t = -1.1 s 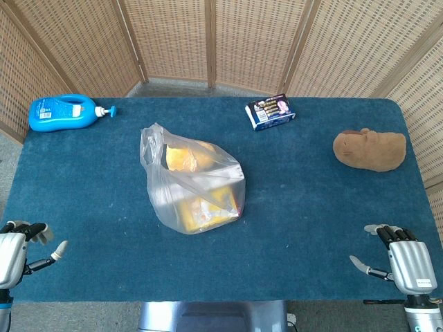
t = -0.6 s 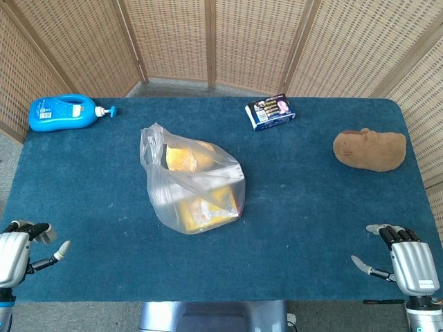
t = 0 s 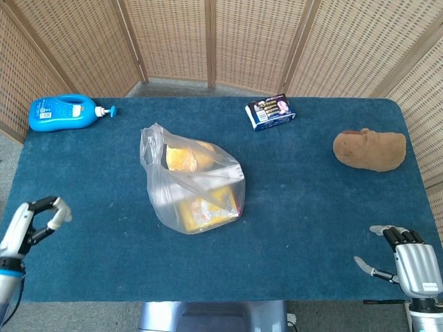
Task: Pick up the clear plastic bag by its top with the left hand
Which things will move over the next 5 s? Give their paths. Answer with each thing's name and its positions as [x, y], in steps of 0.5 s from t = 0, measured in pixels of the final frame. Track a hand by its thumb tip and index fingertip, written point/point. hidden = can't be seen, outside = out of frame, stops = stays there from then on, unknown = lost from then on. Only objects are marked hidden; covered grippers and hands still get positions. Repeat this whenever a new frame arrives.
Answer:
left robot hand: [64, 210]/[70, 219] [90, 168]/[112, 191] [96, 130]/[127, 160] [114, 125]/[138, 149] [128, 127]/[151, 143] [137, 124]/[166, 138] [149, 124]/[181, 138] [159, 120]/[192, 135] [160, 107]/[194, 117] [163, 111]/[183, 114] [173, 117]/[180, 121]
right robot hand: [354, 257]/[370, 228] [359, 257]/[375, 229] [361, 257]/[377, 229] [362, 256]/[379, 229] [364, 256]/[382, 230] [367, 258]/[384, 231] [370, 259]/[388, 233] stops

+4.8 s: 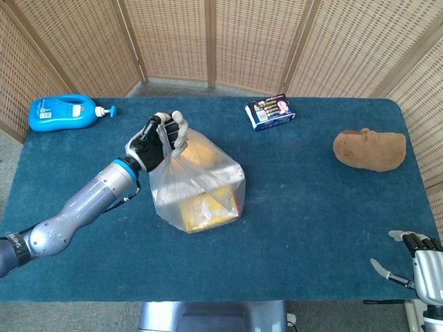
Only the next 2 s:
clear plastic bag with yellow packages: [197, 179] [197, 178] [194, 173] [183, 159] [206, 164]
left robot hand: [170, 118]/[179, 120] [177, 117]/[181, 122] [176, 104]/[179, 110] [182, 83]/[186, 88] [192, 75]/[195, 82]

